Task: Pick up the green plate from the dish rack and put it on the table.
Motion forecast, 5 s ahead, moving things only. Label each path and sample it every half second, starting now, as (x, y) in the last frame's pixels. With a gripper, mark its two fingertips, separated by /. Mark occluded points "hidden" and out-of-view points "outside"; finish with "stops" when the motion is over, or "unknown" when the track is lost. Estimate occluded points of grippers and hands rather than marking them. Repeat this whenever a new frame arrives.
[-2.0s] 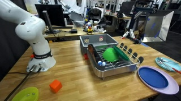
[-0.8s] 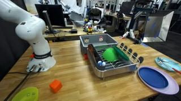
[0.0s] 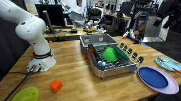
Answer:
gripper: (164, 27)/(156, 26) (163, 27)/(155, 26) (145, 35)/(137, 35) (131, 43)/(124, 44) (127, 47)/(120, 49) (127, 47)/(120, 48) (127, 47)/(120, 49) (122, 51)/(115, 53) (120, 51)/(112, 53) (118, 52)/(112, 53) (117, 52)/(114, 53)

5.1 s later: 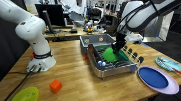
dark green plate: (121, 53) (120, 53) (119, 51) (125, 47) (131, 43) (137, 39) (147, 42) (148, 42) (146, 44) (143, 45) (141, 47)
gripper: (117, 52)/(114, 53) (116, 52)/(115, 52) (115, 49)/(115, 49) (114, 42)/(113, 42) (119, 38)/(118, 38) (132, 37)/(132, 37) (141, 39)/(140, 39) (141, 39)/(140, 39) (141, 39)/(140, 39) (136, 41)/(135, 41) (134, 46)/(133, 46)

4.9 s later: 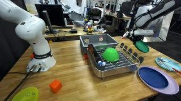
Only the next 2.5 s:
dark green plate: (142, 46) (141, 50) (140, 51) (140, 53) stops
gripper: (134, 44)/(134, 44) (133, 48)/(132, 48) (132, 49)/(131, 50) (132, 51)/(132, 51) (134, 49)/(129, 49) (135, 38)/(127, 39)

